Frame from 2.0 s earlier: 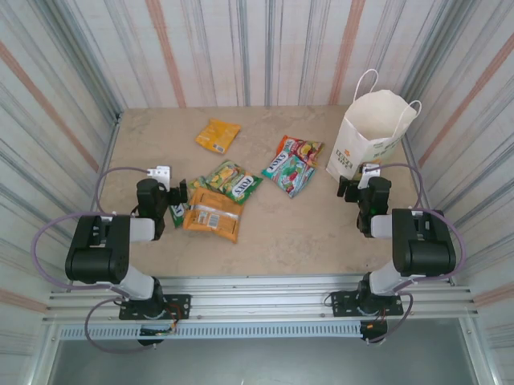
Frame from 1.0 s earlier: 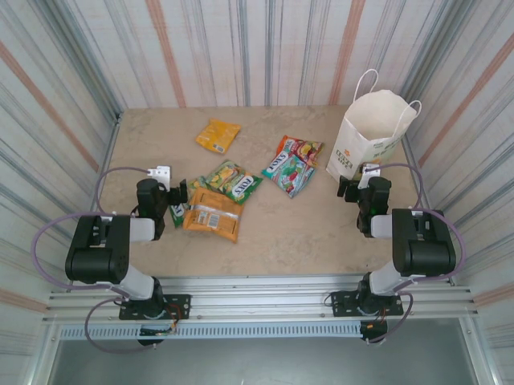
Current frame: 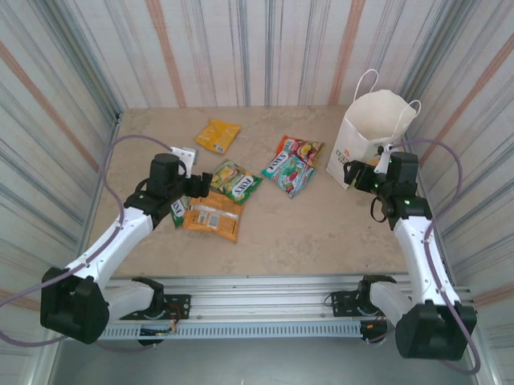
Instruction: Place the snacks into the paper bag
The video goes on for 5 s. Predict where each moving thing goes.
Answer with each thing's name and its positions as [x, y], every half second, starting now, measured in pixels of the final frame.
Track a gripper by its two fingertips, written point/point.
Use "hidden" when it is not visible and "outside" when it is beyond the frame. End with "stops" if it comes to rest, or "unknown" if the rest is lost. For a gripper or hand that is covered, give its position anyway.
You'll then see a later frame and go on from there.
white paper bag: [370, 135] [370, 135] [370, 135] [370, 135] [368, 136] [365, 151] [360, 160] [354, 168] stops
robot's left gripper: [186, 171]/[211, 176] [219, 170]/[241, 178] [219, 166]/[242, 174] [218, 166]/[241, 174] [219, 161]/[241, 169] [216, 167]/[238, 174] [218, 176]/[240, 182] [224, 175]/[245, 182] [225, 175]/[246, 181] [227, 175]/[247, 180] [220, 183]/[240, 184]
robot's right gripper: [345, 166]/[371, 174] [355, 135]/[384, 149] [344, 105]/[372, 118] [339, 100]/[362, 111] [349, 110]/[349, 110] [343, 131]/[343, 131] [333, 152]/[333, 152] [326, 157]/[332, 157] [317, 158]/[339, 159] [319, 157]/[342, 159] [322, 152]/[347, 149]

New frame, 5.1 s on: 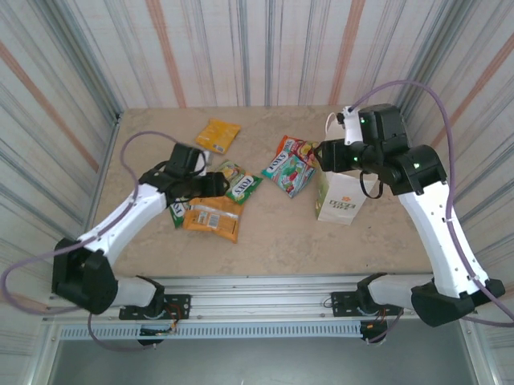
large orange snack pouch: [214, 214] [214, 214] [214, 214] [218, 214] [213, 209] [234, 195] [242, 197] [248, 190] [263, 176] [309, 134] [361, 119]
robot's left gripper: [208, 188]/[228, 186] [179, 205]/[197, 195] [190, 218]/[206, 209] [205, 214]/[210, 212] [207, 203]/[208, 203] [223, 195]/[223, 195] [234, 198]/[234, 198] [236, 191]/[237, 194] [223, 168]/[238, 190] [225, 162]/[246, 178] [246, 165]/[266, 181]
robot's right gripper: [316, 154]/[341, 149] [268, 180]/[289, 168] [255, 181]/[274, 169] [253, 183]/[272, 172] [259, 181]/[278, 170] [264, 192]/[280, 173] [253, 205]/[261, 184] [253, 197]/[254, 195] [269, 180]/[270, 180] [317, 137]/[318, 137] [366, 125]/[367, 125]

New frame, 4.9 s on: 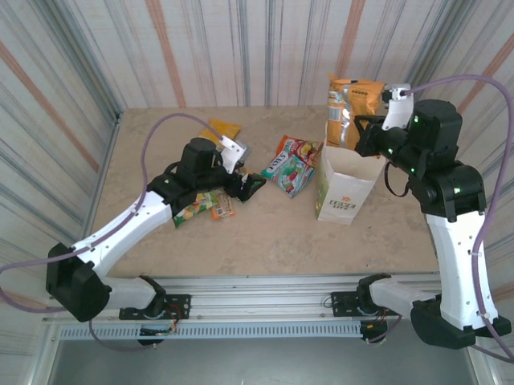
large orange snack pouch: [354, 113] [370, 134] [360, 143] [352, 155] [350, 164] [348, 170] [348, 171] [348, 171] hidden [348, 171] [348, 171]
robot's left gripper: [244, 165]/[264, 181] [247, 164]/[267, 180] [245, 164]/[266, 179] [243, 165]/[265, 180] [242, 167]/[264, 181] [241, 169]/[263, 183] [240, 171]/[262, 183] [232, 184]/[256, 190] [221, 194]/[242, 191] [175, 211]/[194, 198] [160, 221]/[178, 206]
robot's right gripper: [356, 120]/[356, 120] [375, 137]/[375, 137] [356, 138]/[356, 138] [347, 153]/[347, 153] [345, 157]/[349, 158] [341, 160]/[355, 163] [343, 155]/[358, 159] [322, 174]/[336, 173] [294, 191]/[305, 187] [267, 198]/[278, 193] [264, 198]/[276, 193]

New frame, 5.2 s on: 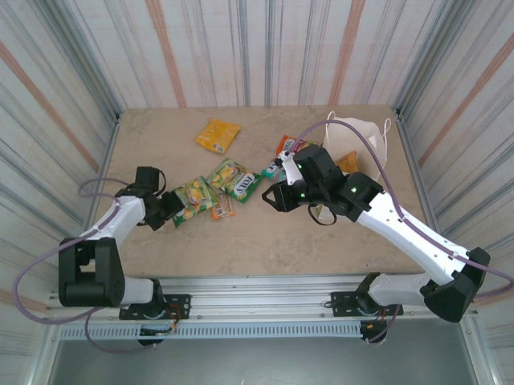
green Fox's candy packet: [193, 201] [193, 200] [194, 198] [196, 196] [207, 191] [226, 209] [223, 237] [222, 261] [222, 261] [223, 259] [228, 252]
robot's left gripper: [165, 221]/[182, 207] [171, 221]/[184, 210] [179, 214]/[181, 212] [180, 203]/[182, 202] [196, 191]/[198, 191] [221, 199]/[221, 201] [233, 209]/[233, 209] [228, 200]/[231, 212] [205, 235]/[221, 237] [194, 263]/[212, 259] [215, 258]/[223, 257]
robot's right gripper: [264, 198]/[276, 193] [264, 198]/[276, 193] [267, 196]/[278, 191] [267, 195]/[279, 190] [270, 196]/[282, 190] [273, 198]/[284, 189] [272, 205]/[283, 191] [273, 207]/[284, 193] [260, 229]/[273, 221] [254, 249]/[269, 245] [255, 248]/[268, 244]

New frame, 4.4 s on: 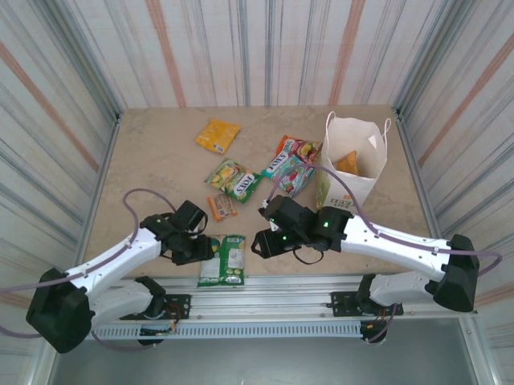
green Fox's candy packet: [222, 261] [227, 253] [232, 246] [243, 230] [256, 208] [264, 201] [272, 195] [292, 178] [335, 139] [356, 125] hidden
robot's left gripper: [195, 259]/[213, 255] [207, 260]/[220, 258] [222, 251]/[226, 251] [234, 220]/[238, 221] [248, 208]/[251, 209] [251, 199]/[254, 201] [259, 192]/[261, 195] [258, 185]/[264, 194] [252, 172]/[267, 183] [250, 177]/[265, 189] [249, 181]/[265, 191]
robot's right gripper: [254, 249]/[269, 245] [255, 249]/[268, 244] [259, 239]/[273, 235] [263, 219]/[276, 214] [256, 213]/[270, 208] [277, 206]/[291, 201] [278, 196]/[289, 192] [290, 192]/[292, 190] [345, 134]/[349, 133] [356, 125]/[361, 125] [353, 135]/[366, 136]

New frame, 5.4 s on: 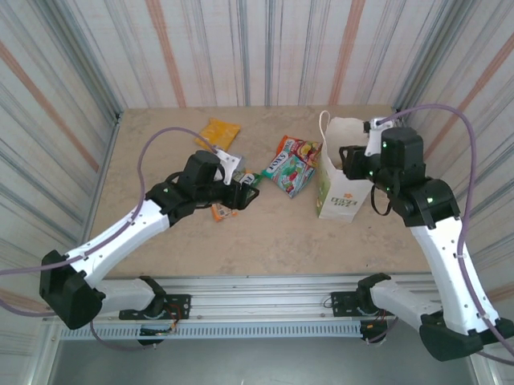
green Fox's candy packet: [234, 180] [234, 180] [234, 180] [236, 180] [237, 179] [239, 179] [242, 180] [245, 181] [249, 184] [253, 190] [261, 201]
robot's left gripper: [240, 186]/[257, 192] [212, 197]/[230, 196] [194, 203]/[210, 195] [200, 190]/[214, 182] [208, 188]/[219, 180] [218, 180]/[219, 180] [219, 169]/[219, 169] [239, 168]/[239, 168] [236, 167]/[236, 167] [240, 188]/[240, 188] [246, 201]/[246, 201]
robot's right gripper: [341, 151]/[357, 151] [301, 184]/[317, 180] [285, 196]/[298, 192] [279, 196]/[292, 192] [275, 193]/[288, 189] [274, 191]/[287, 187] [277, 189]/[290, 185] [280, 190]/[293, 185] [279, 194]/[292, 186] [280, 199]/[293, 188] [277, 201]/[288, 187]

